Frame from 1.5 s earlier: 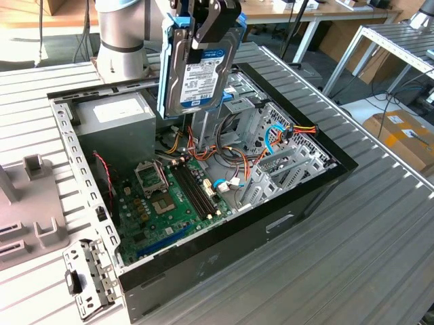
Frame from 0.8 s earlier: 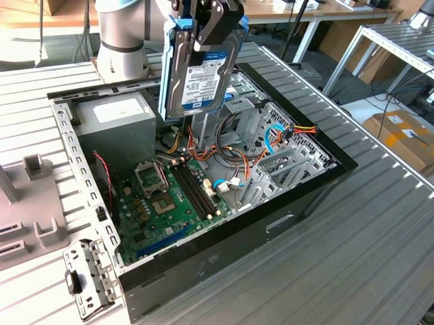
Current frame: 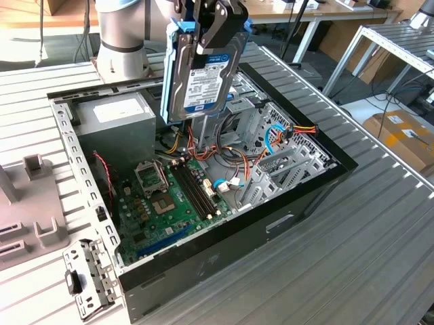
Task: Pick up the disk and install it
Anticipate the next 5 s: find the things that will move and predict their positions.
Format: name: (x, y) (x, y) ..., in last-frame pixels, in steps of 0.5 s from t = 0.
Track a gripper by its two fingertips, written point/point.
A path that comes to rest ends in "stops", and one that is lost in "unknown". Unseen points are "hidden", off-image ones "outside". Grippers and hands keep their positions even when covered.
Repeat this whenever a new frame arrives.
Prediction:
hard disk in blue caddy: (203, 71) (204, 73) (206, 74) (207, 76) (209, 78) (210, 79) (211, 81) (212, 82) (214, 84) (217, 88) (221, 93)
gripper: (189, 56)/(198, 68) (191, 58)/(199, 70) (192, 59)/(201, 71) (193, 60)/(202, 72) (194, 62)/(203, 74) (196, 64)/(205, 76) (197, 65)/(206, 77) (199, 67)/(208, 79) (200, 68)/(209, 80) (201, 69)/(210, 82) (204, 73)/(214, 86)

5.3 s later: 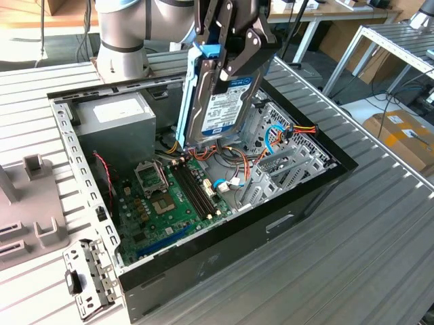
hard disk in blue caddy: (223, 95) (225, 97) (227, 99) (228, 101) (230, 104) (232, 105) (233, 108) (235, 111) (240, 116) (244, 121) (248, 126)
gripper: (209, 79)/(219, 92) (211, 80)/(221, 94) (213, 83)/(223, 96) (215, 85)/(225, 99) (217, 87)/(227, 101) (218, 89)/(229, 103) (220, 91)/(231, 105) (222, 93)/(233, 108) (227, 98)/(238, 113) (232, 104)/(243, 119) (236, 108)/(248, 124)

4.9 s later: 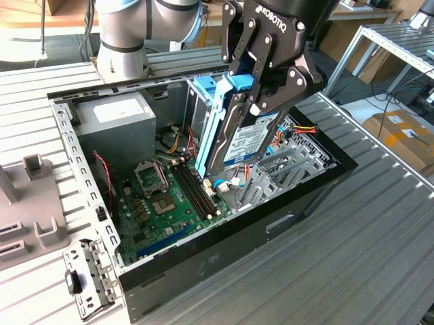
hard disk in blue caddy: (248, 125) (251, 129) (254, 132) (256, 134) (256, 134) (257, 134) (258, 134) (260, 134) (263, 134) (265, 134) (267, 133)
gripper: (235, 108)/(247, 124) (238, 111)/(250, 127) (242, 116)/(255, 132) (243, 117)/(256, 134) (244, 117)/(256, 134) (245, 117)/(257, 134) (246, 117)/(258, 134) (248, 117)/(260, 134) (250, 117)/(263, 133) (253, 117)/(265, 133) (254, 117)/(267, 133)

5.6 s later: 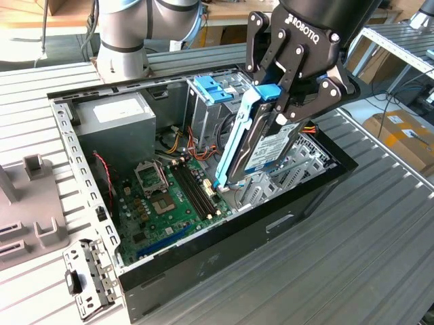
hard disk in blue caddy: (270, 133) (272, 132) (275, 132) (278, 131) (280, 131) (283, 130) (285, 129) (288, 129) (292, 127) (293, 124) (290, 117)
gripper: (258, 116)/(271, 132) (260, 116)/(273, 131) (263, 115)/(275, 131) (265, 114)/(278, 130) (267, 114)/(280, 129) (270, 113)/(283, 128) (272, 113)/(285, 128) (275, 112)/(288, 127) (279, 111)/(292, 126) (284, 109)/(297, 124) (278, 100)/(290, 115)

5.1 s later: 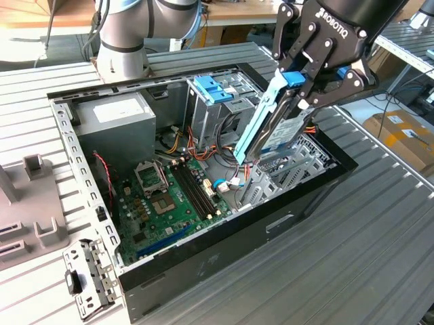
hard disk in blue caddy: (290, 116) (291, 116) (293, 117) (295, 117) (298, 118) (303, 119) (308, 120) (312, 120) (317, 118) (320, 118) (323, 119)
gripper: (278, 100)/(290, 115) (278, 100)/(291, 115) (280, 100)/(293, 114) (282, 100)/(296, 114) (285, 101)/(299, 115) (290, 104)/(303, 118) (297, 104)/(310, 119) (304, 102)/(317, 117) (309, 101)/(322, 115) (314, 100)/(328, 114) (319, 102)/(332, 116)

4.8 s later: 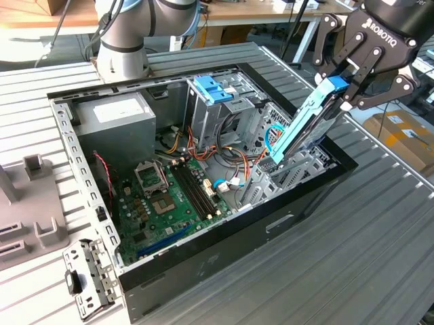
hard disk in blue caddy: (322, 118) (324, 119) (324, 120) (322, 121) (320, 122) (318, 123) (315, 124) (313, 125) (311, 126) (309, 127) (307, 128)
gripper: (317, 102)/(331, 115) (319, 102)/(333, 116) (319, 102)/(333, 116) (318, 103)/(331, 117) (315, 105)/(328, 119) (313, 108)/(325, 122) (311, 110)/(323, 124) (306, 107)/(318, 121) (305, 109)/(316, 122) (303, 111)/(315, 124) (302, 113)/(313, 127)

